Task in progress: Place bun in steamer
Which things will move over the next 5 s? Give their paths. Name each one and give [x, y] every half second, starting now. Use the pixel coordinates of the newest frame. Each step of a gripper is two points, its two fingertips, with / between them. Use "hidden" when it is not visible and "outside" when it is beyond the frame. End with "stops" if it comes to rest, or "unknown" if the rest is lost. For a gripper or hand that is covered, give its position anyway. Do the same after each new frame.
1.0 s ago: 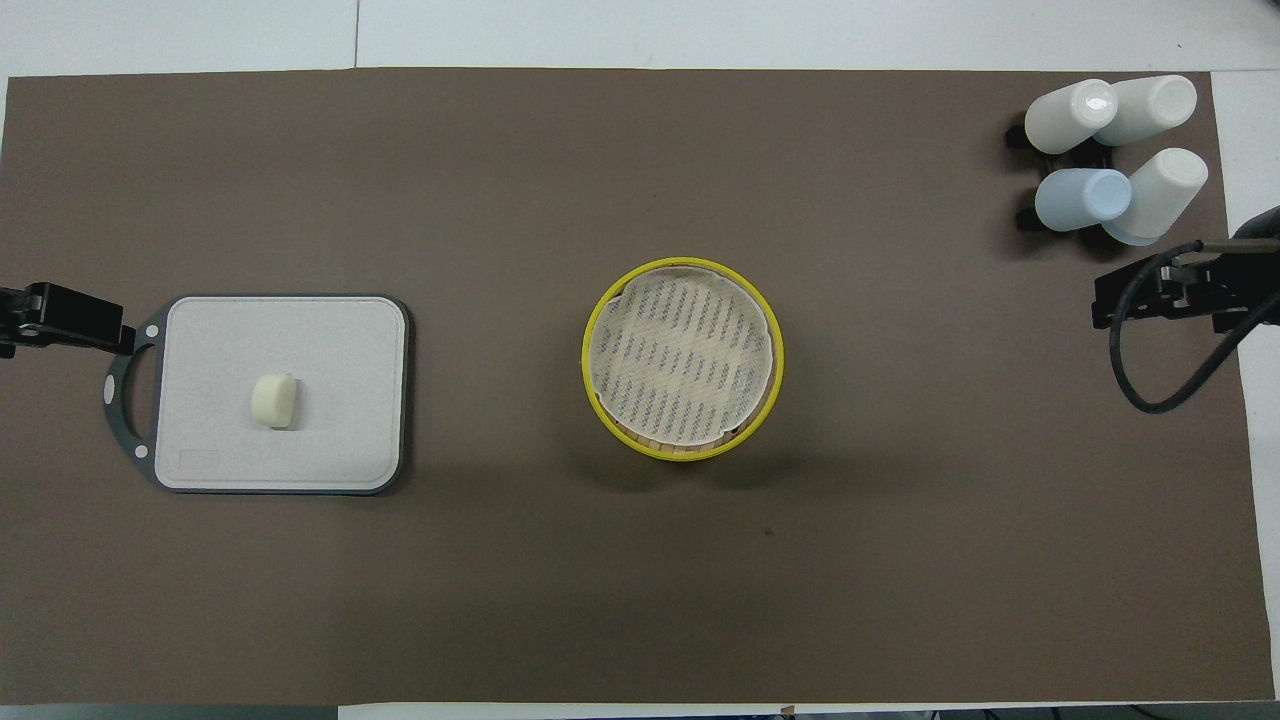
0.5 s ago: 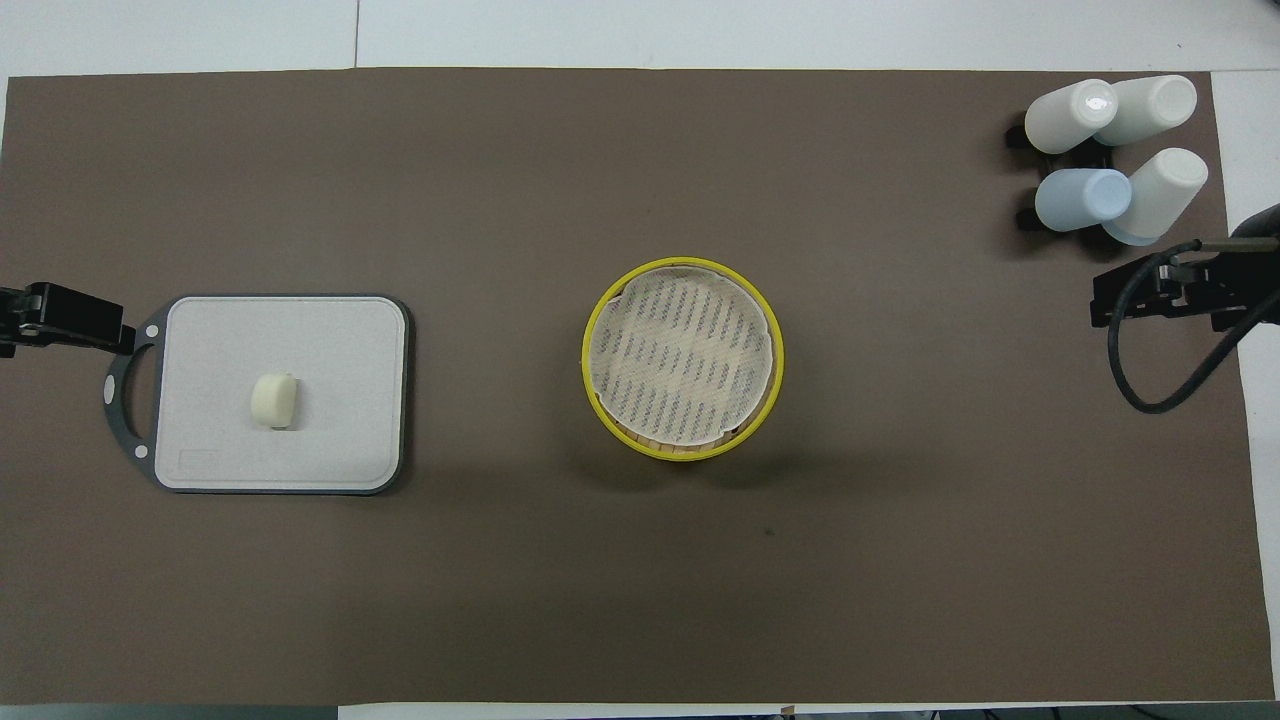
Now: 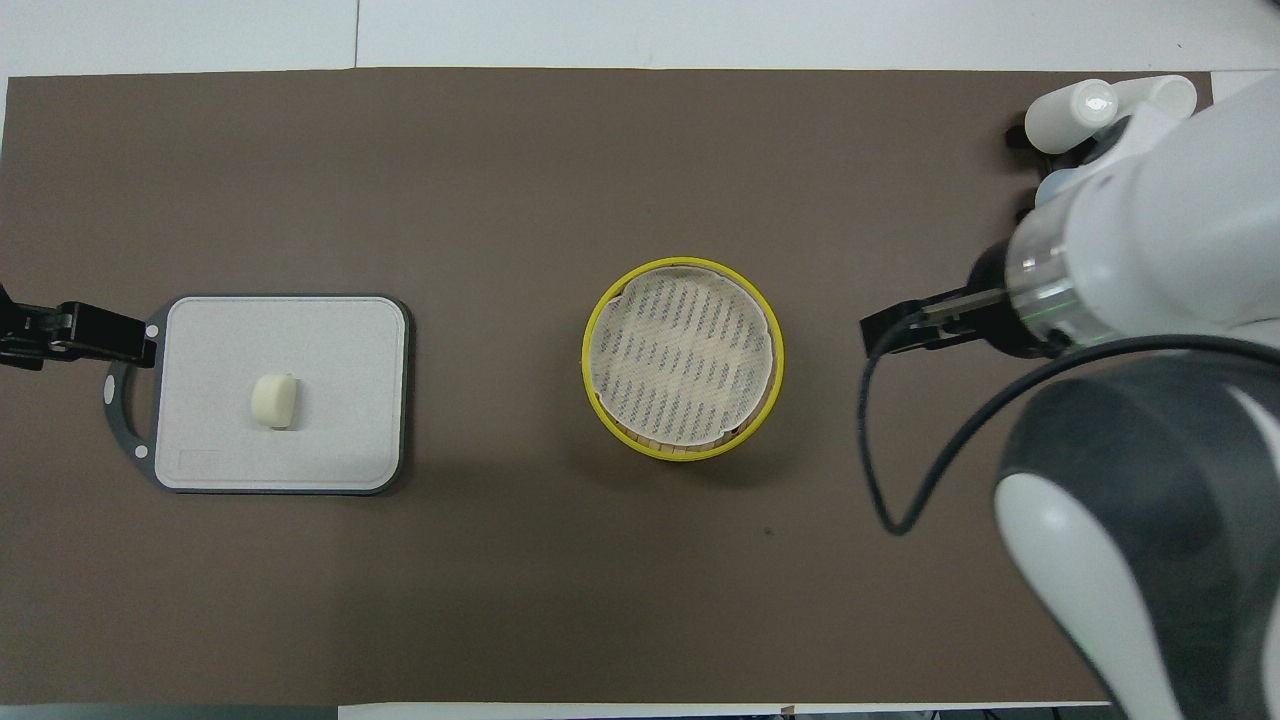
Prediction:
white bun: [274, 400] [274, 400] [274, 400] [271, 397] [247, 370] [444, 292] hidden hidden [672, 366] hidden hidden
yellow-rimmed steamer lid: [682, 358] [682, 358] [682, 358] [690, 345] [857, 304] [1195, 264] [1278, 262] [1278, 262] [1211, 251] [805, 311] [718, 334]
robot's left gripper: [149, 355]/[46, 358] [263, 414]/[188, 408] [303, 401]/[233, 395] [288, 398]/[261, 396] [263, 372]/[243, 372] [491, 280]/[467, 289] [681, 363]/[658, 369] [692, 356]/[650, 370] [500, 301]/[415, 332] [157, 340]/[55, 346] [155, 346]/[52, 347]
robot's right gripper: [960, 321]/[854, 342] [637, 312]/[552, 316] [618, 329]/[540, 335] [600, 341]/[579, 343] [735, 306]/[727, 308] [1150, 293]/[1140, 297] [1238, 295]/[1228, 299] [1242, 292]/[1233, 295] [1148, 283]/[1139, 286] [671, 322]/[662, 323] [616, 336]/[608, 336]

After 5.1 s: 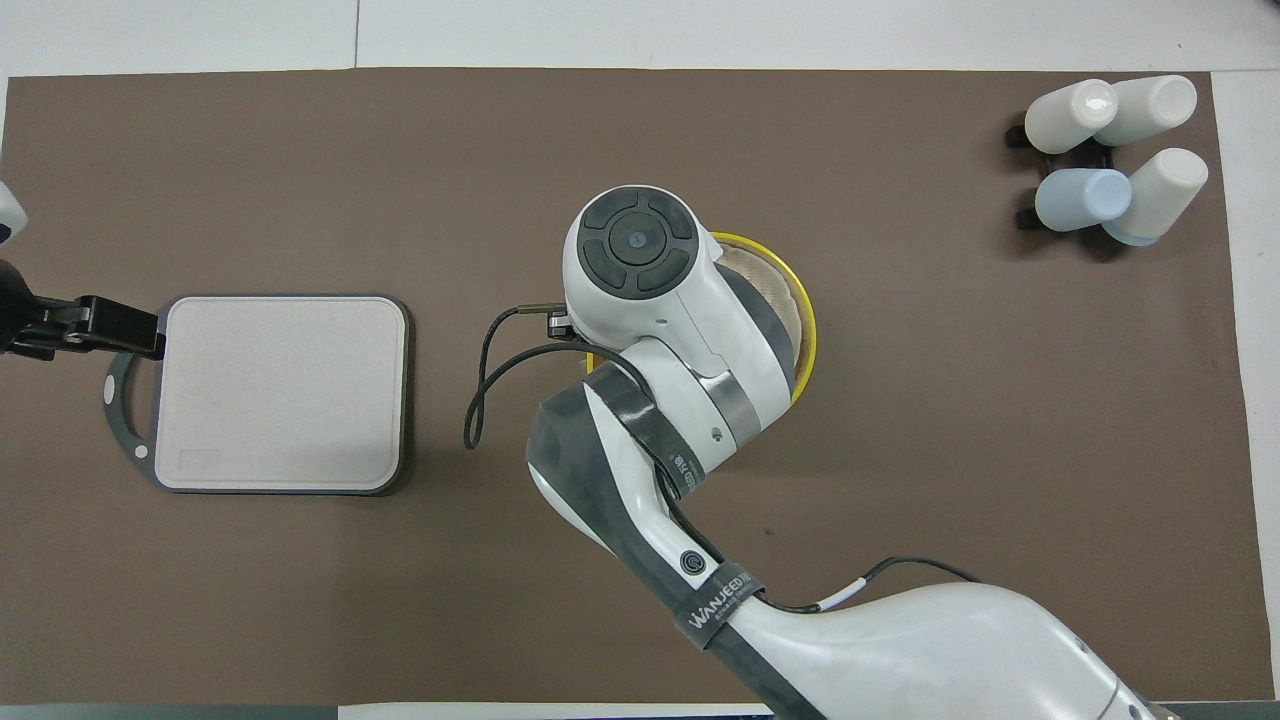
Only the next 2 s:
yellow-rimmed steamer lid: [712, 336] [683, 357] stops
robot's left gripper: [154, 346]/[51, 348] [138, 348]/[32, 350] stops
robot's right gripper: [612, 339]/[605, 339] [590, 359]/[583, 358] [610, 354]/[570, 353] [947, 263]/[849, 249] [1199, 318]/[1086, 301]

